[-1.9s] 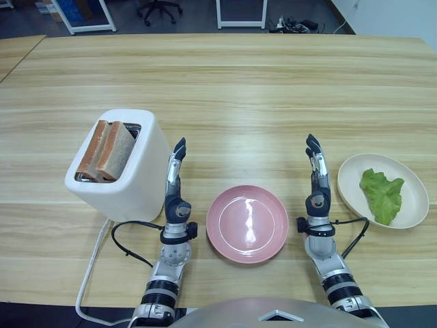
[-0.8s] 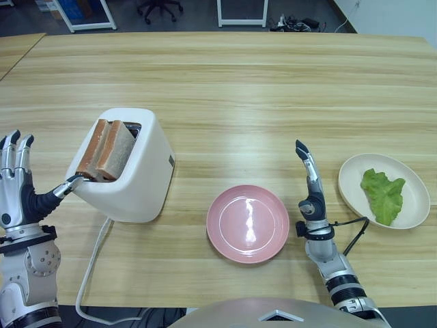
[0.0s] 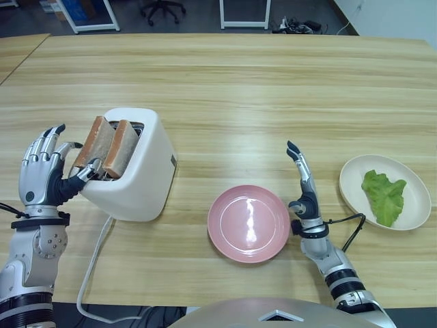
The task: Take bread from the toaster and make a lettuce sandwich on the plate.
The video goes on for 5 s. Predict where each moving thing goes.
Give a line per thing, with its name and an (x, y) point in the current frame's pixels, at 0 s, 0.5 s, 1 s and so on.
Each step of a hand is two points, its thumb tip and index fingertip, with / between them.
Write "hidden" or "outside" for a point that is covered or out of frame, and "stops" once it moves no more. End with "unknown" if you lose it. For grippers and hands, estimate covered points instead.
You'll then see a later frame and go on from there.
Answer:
bread slice: (99, 150) (98, 146) (83, 97) (236, 209) (248, 233) (247, 234) (246, 234) (245, 234) (244, 234) (252, 233) (259, 231)
green lettuce leaf: (383, 196) (383, 196) (383, 196) (383, 196) (383, 196) (377, 187) (370, 178) (364, 168) (283, 203) (250, 225) (256, 229)
pink plate: (248, 224) (248, 224) (248, 224) (248, 224) (245, 234) (245, 234) (245, 234) (245, 234) (245, 234) (252, 233) (259, 231)
cream plate: (384, 191) (384, 191) (384, 191) (384, 191) (384, 191) (387, 192) (391, 192) stops
left robot hand: (98, 161)/(81, 146) (90, 148)/(77, 141) (47, 103)/(36, 95) (215, 192)/(213, 181) (239, 212)/(236, 202) (232, 214)/(227, 190) (225, 216)/(216, 177) (217, 217)/(205, 164) (206, 210)/(188, 151) (178, 202)/(145, 139) (150, 192)/(113, 136)
right robot hand: (290, 206)/(287, 150) (287, 205)/(285, 150) (295, 201)/(295, 147) (353, 195)/(370, 134) (381, 199)/(413, 159) (378, 193)/(401, 163) (372, 185)/(385, 165) (366, 178)/(370, 167) (289, 212)/(288, 199) (257, 237)/(250, 216) (263, 245)/(253, 213)

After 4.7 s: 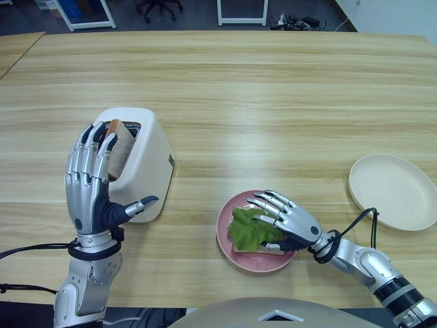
bread slice: (259, 231) (259, 231) (259, 231) (259, 231) (259, 231) (259, 231) (259, 231) (263, 233) (267, 235) (269, 234) (268, 228)
bread slice: (117, 152) (117, 150) (118, 149) (119, 147) (102, 127) (124, 118) (232, 192) (243, 204) (255, 216) (261, 221) (260, 216)
green lettuce leaf: (256, 229) (256, 229) (257, 229) (257, 230) (257, 230) (257, 230) (257, 230) (261, 231) (266, 233) (269, 232) (268, 227)
pink plate: (259, 231) (259, 231) (259, 231) (259, 231) (259, 231) (259, 231) (259, 231) (263, 233) (267, 234) (269, 233) (269, 228)
left robot hand: (158, 199)/(115, 135) (144, 185)/(111, 138) (130, 172)/(107, 141) (117, 159)/(104, 145) (81, 113)/(72, 109) (93, 98)/(92, 90) (210, 169)/(215, 163) (226, 182)/(229, 174) (242, 196)/(243, 186) (245, 206)/(243, 189) (231, 211)/(223, 177)
right robot hand: (262, 244)/(253, 217) (264, 245)/(254, 210) (266, 246)/(254, 202) (268, 247)/(254, 194) (263, 238)/(257, 187) (274, 223)/(279, 172) (297, 225)/(301, 156) (297, 253)/(282, 190) (298, 281)/(263, 224) (300, 291)/(256, 234) (307, 274)/(268, 210)

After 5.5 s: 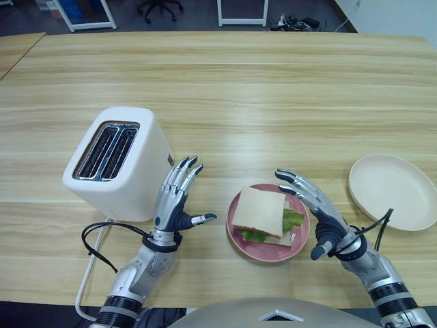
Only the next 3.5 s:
bread slice: (267, 223) (267, 223) (267, 223) (267, 223) (267, 223) (262, 215) (255, 185) (251, 165)
bread slice: (259, 211) (261, 211) (262, 210) (263, 210) (263, 210) (259, 203) (251, 173) (247, 152)
green lettuce leaf: (267, 221) (267, 221) (267, 221) (267, 221) (267, 221) (262, 214) (254, 184) (250, 163)
pink plate: (268, 223) (268, 223) (268, 223) (268, 223) (268, 223) (263, 215) (255, 185) (251, 163)
left robot hand: (216, 217)/(202, 165) (221, 239)/(215, 187) (226, 261)/(228, 210) (228, 271)/(235, 220) (207, 277)/(214, 248) (217, 272)/(223, 260) (232, 227)/(235, 218) (237, 204)/(237, 182)
right robot hand: (313, 257)/(279, 187) (317, 253)/(286, 185) (321, 249)/(292, 183) (322, 247)/(295, 183) (323, 269)/(306, 237) (304, 268)/(297, 256) (274, 225)/(271, 215) (260, 201)/(261, 182)

